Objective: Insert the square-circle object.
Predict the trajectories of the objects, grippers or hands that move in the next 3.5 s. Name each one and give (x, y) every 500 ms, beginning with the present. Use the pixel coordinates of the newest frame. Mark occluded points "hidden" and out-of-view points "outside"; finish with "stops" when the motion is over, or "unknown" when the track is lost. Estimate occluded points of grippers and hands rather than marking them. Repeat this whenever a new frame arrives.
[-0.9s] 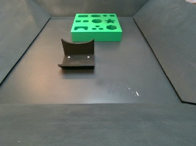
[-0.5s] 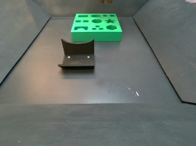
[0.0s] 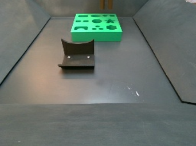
brown two-pronged square-circle peg: (106, 4) (107, 7) (110, 7) (111, 7) (109, 7) stops

